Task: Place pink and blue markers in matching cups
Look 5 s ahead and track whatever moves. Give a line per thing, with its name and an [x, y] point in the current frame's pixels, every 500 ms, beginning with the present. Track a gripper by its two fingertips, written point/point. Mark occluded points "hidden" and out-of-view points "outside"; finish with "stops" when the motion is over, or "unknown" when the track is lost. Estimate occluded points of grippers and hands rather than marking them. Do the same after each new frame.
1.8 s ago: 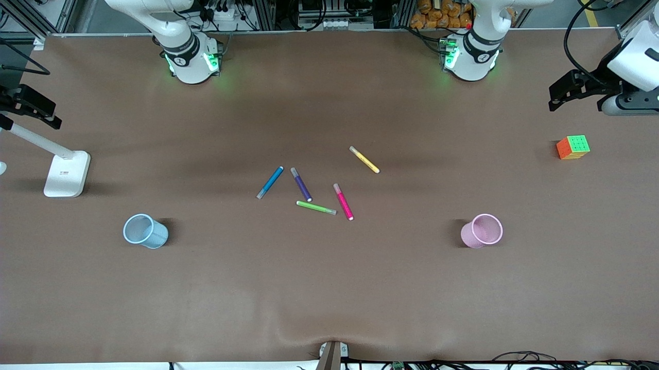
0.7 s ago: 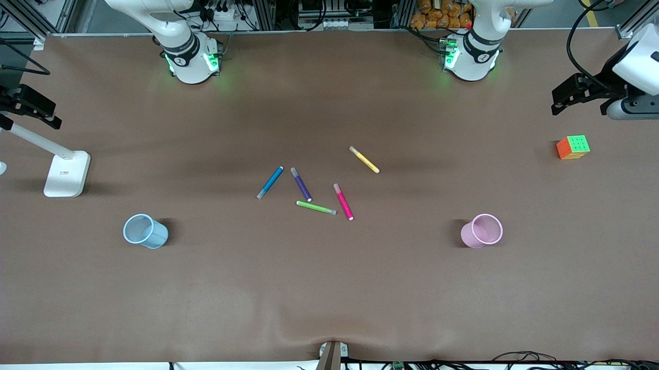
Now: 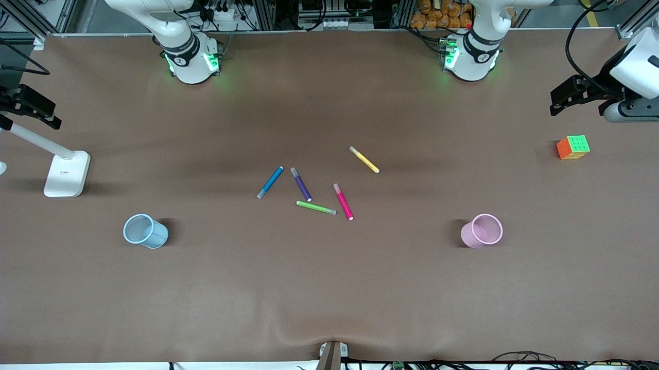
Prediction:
robot's left gripper: [554, 115]/[599, 114] [547, 118]/[591, 118] [515, 130]/[556, 128] [467, 151]/[505, 147] [419, 170]/[452, 161] [376, 180]/[405, 168] [356, 184]/[382, 170] [338, 194]/[362, 179] [333, 196]/[351, 186] [333, 197]/[347, 188] [333, 195]/[343, 189]

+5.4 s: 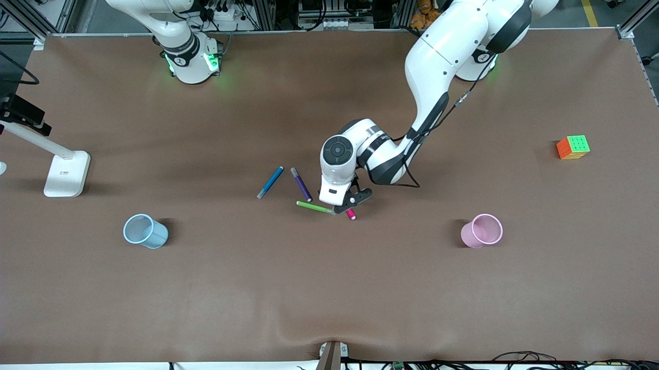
pink marker: [344, 202] [353, 208] [363, 216] [405, 210] [448, 206] [479, 207] [487, 211] [484, 212] stops
robot's left gripper: [336, 193]/[340, 191] [335, 200]/[339, 198] [350, 206]/[354, 203] [390, 198]/[395, 195] [437, 192]/[442, 189] [474, 195]/[478, 192] [476, 202]/[480, 198] [478, 203]/[481, 200] [473, 204]/[476, 200] [477, 207]/[479, 203] [475, 210]/[477, 206]
robot's right gripper: [3, 131]/[48, 132] [15, 142]/[58, 142] [40, 163]/[79, 164] [65, 173]/[98, 181] [120, 183]/[145, 197] [171, 193]/[193, 211] [219, 193]/[239, 211] [234, 192]/[250, 205] [249, 190]/[262, 201] [256, 189]/[266, 197] [258, 190]/[264, 195]

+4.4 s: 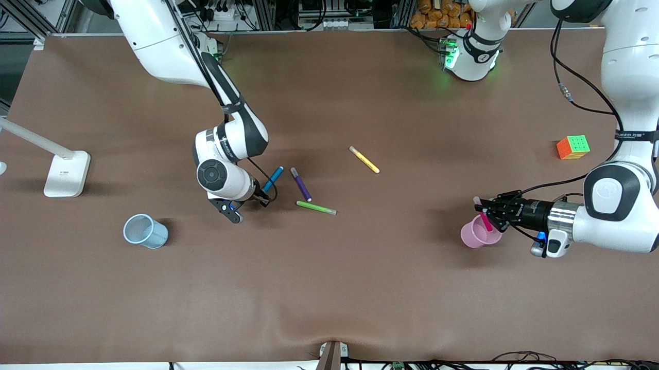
pink marker: [484, 215] [484, 217] [484, 219] [480, 230] stops
blue marker: [270, 182] [270, 182] [271, 183] [268, 187] [224, 195] [167, 212] [110, 232] [123, 236] [137, 234] stops
robot's left gripper: [477, 207]/[479, 203] [475, 210]/[477, 205] [479, 212]/[481, 208] [478, 219]/[484, 202] [485, 226]/[494, 201] [492, 221]/[503, 197] [499, 212]/[514, 190] [504, 196]/[530, 179] [522, 183]/[553, 170] [528, 170]/[564, 158] [530, 166]/[568, 156]
robot's right gripper: [256, 189]/[265, 197] [258, 190]/[264, 195] [259, 191]/[262, 194] [256, 196]/[260, 199] [207, 205]/[211, 209] [118, 233]/[124, 236] [92, 255]/[99, 257] [101, 262]/[107, 264] [116, 258]/[125, 261] [94, 253]/[127, 265] [104, 258]/[137, 268]

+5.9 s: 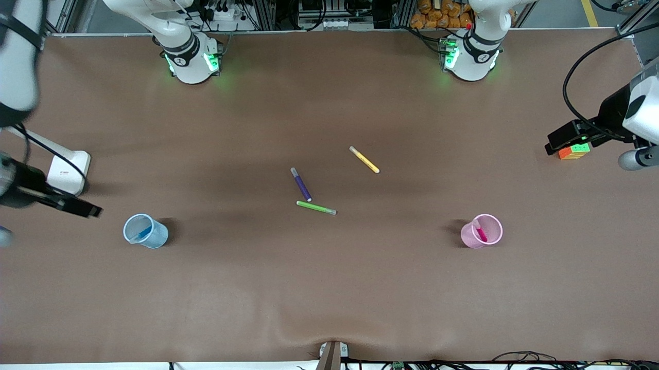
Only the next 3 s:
robot's left gripper: [550, 153]/[591, 145] [560, 150]/[602, 141] [553, 126]/[595, 116] [542, 113]/[583, 104] [543, 113]/[585, 106] [543, 115]/[585, 109] [548, 116]/[590, 109]
robot's right gripper: [67, 198]/[99, 212] [41, 142]/[77, 155] [45, 126]/[80, 137] [52, 110]/[87, 121] [36, 114]/[75, 125] [29, 118]/[69, 127] [29, 121]/[70, 126]

